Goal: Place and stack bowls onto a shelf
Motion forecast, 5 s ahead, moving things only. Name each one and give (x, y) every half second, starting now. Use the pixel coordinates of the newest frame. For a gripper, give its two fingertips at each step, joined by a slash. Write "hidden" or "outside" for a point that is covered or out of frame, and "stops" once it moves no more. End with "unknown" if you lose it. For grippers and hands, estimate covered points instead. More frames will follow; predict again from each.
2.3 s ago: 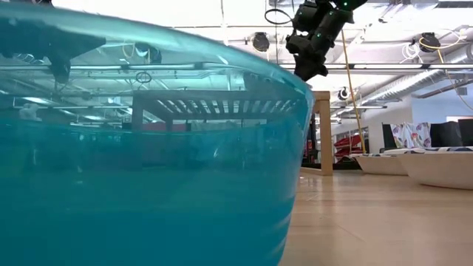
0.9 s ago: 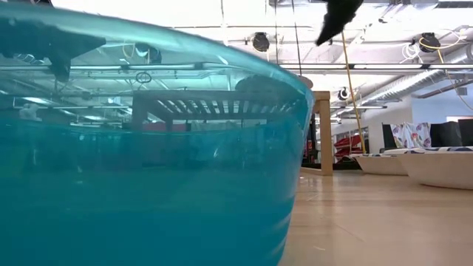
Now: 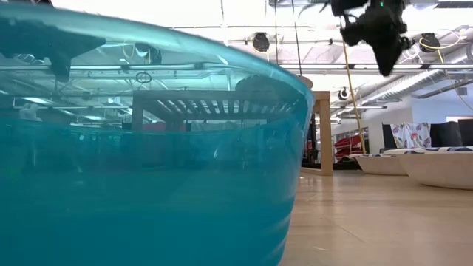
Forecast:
robot's right gripper: (384, 74)/(387, 76) (394, 102)/(393, 107) (401, 93)/(398, 96) (363, 73)/(361, 75) (341, 59)/(335, 70) (359, 60)/(355, 74) outside/(300, 17) (327, 64)/(333, 76) (375, 114)/(386, 120) stops

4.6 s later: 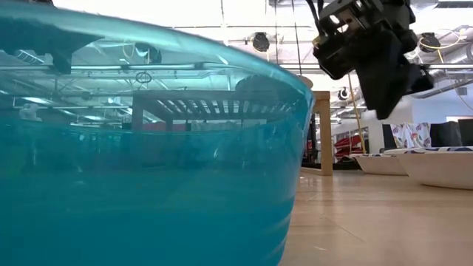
robot's right gripper: (369, 109)/(378, 117) (385, 116)/(392, 122) (389, 117)/(396, 123) (381, 115)/(385, 120) (396, 137)/(404, 148) (357, 114)/(368, 131) (352, 104)/(360, 120) (330, 103)/(338, 119) (328, 82)/(334, 105) (327, 25)/(331, 47) (343, 61)/(352, 75)

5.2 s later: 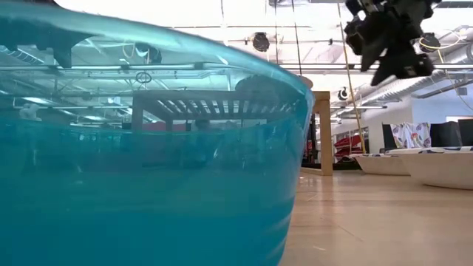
robot's right gripper: (363, 69)/(372, 81) (419, 83)/(431, 92) (440, 99)/(453, 108) (460, 121)/(471, 130) (468, 140)/outside (467, 145)/(469, 152) (418, 98)/(419, 119) (415, 92)/(413, 114) (411, 89)/(412, 112) (415, 80)/(415, 106) (413, 87)/(410, 109)

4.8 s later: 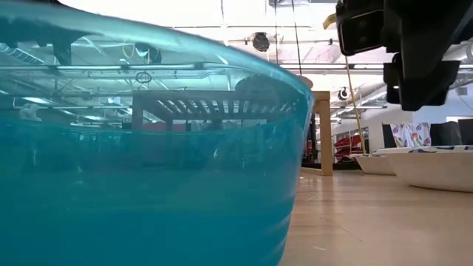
white paper bowl with blue pattern: (456, 168) (456, 168) (456, 168) (456, 168) (456, 168) (453, 163) (446, 152) (446, 158) (448, 168) stops
robot's right gripper: (410, 78)/(408, 104) (395, 111)/(396, 125) (378, 121)/(385, 133) (401, 121)/(410, 132) (438, 124)/(445, 136) (471, 153)/outside outside (459, 158)/(460, 162) outside outside (392, 109)/(395, 131)

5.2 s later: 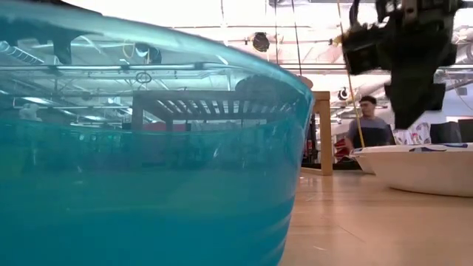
white paper bowl with blue pattern: (448, 168) (448, 168) (448, 168) (448, 168) (448, 168) (446, 168) (439, 168) (432, 166) (424, 142) (416, 112) (409, 83)
robot's right gripper: (393, 110)/(396, 125) (440, 78)/(433, 92) outside outside outside outside outside outside outside (464, 146)/(464, 147) (417, 60)/(417, 60)

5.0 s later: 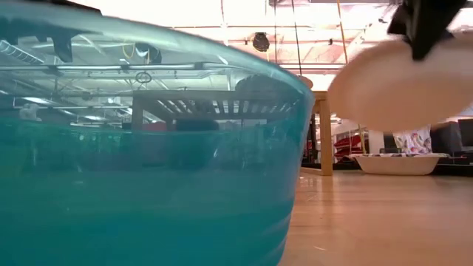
white paper bowl with blue pattern: (409, 83) (380, 26) (314, 20) (286, 47) (272, 78) (274, 84) (274, 84) (275, 81) (273, 78) (273, 81) (273, 83)
robot's left gripper: (101, 13)/(100, 11) (103, 18)/(102, 16) (104, 24)/(104, 22) stops
robot's right gripper: (417, 60)/(417, 60) (373, 14)/(373, 14) (309, 6)/(309, 6) (279, 37)/(279, 37) (270, 70)/(270, 70) (273, 77)/(273, 77) (274, 77)/(274, 77) (273, 74)/(272, 75) (273, 61)/(272, 62) (281, 38)/(281, 39) outside/(355, 3)

